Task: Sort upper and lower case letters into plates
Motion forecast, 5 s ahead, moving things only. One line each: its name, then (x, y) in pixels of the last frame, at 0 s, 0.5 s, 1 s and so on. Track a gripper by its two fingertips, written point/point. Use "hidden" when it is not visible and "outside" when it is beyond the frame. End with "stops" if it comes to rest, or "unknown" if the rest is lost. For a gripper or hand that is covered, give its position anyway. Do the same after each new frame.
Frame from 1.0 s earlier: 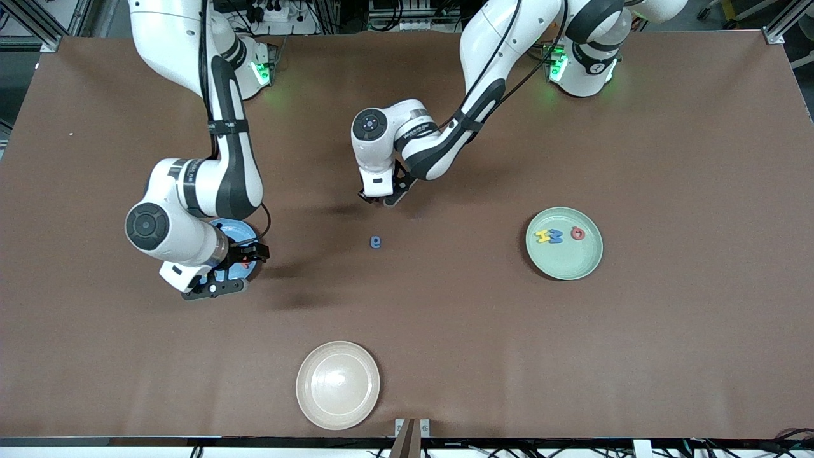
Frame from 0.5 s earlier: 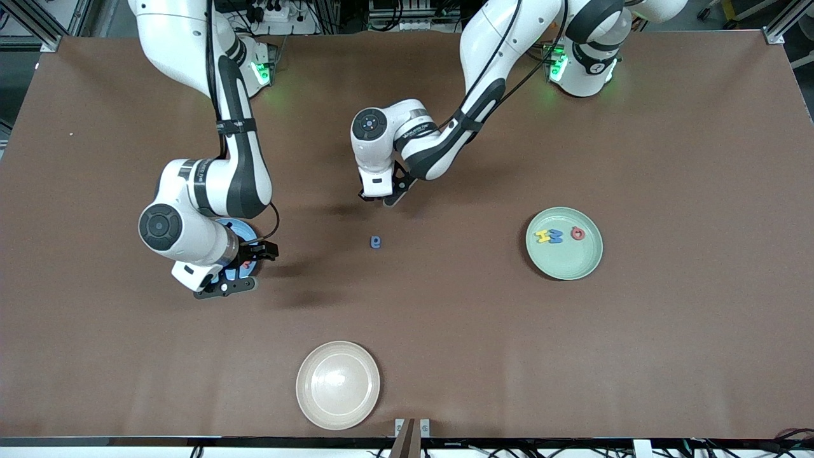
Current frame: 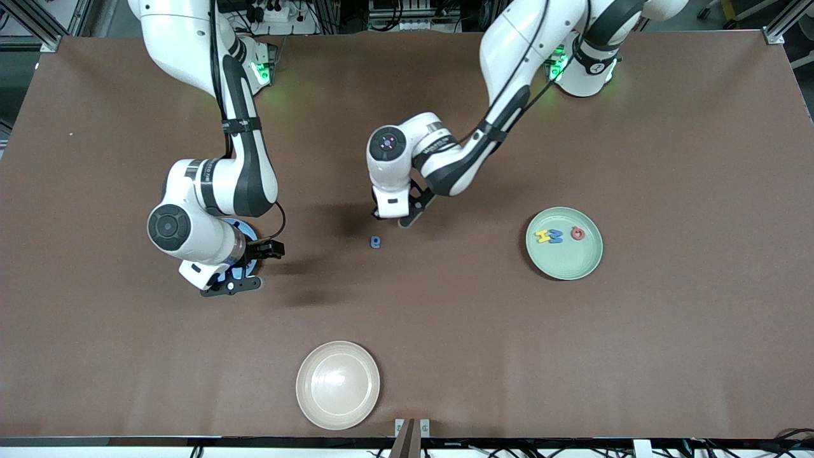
robot's left gripper: (390, 214)/(396, 207) (439, 231)/(447, 224) (531, 243)/(541, 237) (556, 240)/(565, 235) (559, 230)/(574, 224) (555, 234)/(587, 221) (575, 243)/(613, 234) (624, 239)/(671, 237) (657, 219)/(708, 216) (655, 207)/(707, 203) (685, 185)/(740, 179)
robot's right gripper: (243, 261)/(278, 255) (243, 260)/(278, 254) (249, 260)/(284, 253) (308, 245)/(342, 243) (347, 246)/(380, 247) (362, 243)/(395, 245) (355, 247)/(387, 250) (357, 244)/(388, 246) (369, 246)/(379, 247) (355, 255)/(364, 255) (266, 274)/(276, 273)

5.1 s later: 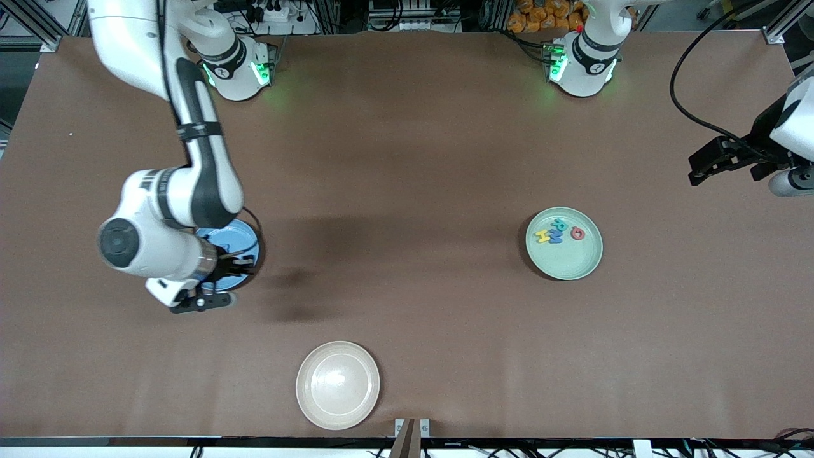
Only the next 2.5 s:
robot's left gripper: (694, 182)/(751, 176) (693, 179)/(750, 173) (686, 158)/(742, 152) (675, 156)/(731, 152) stops
robot's right gripper: (241, 272)/(250, 270) (202, 257)/(211, 254) (181, 263)/(209, 252) (116, 257)/(157, 241) (46, 208)/(95, 194) (25, 174)/(80, 166)

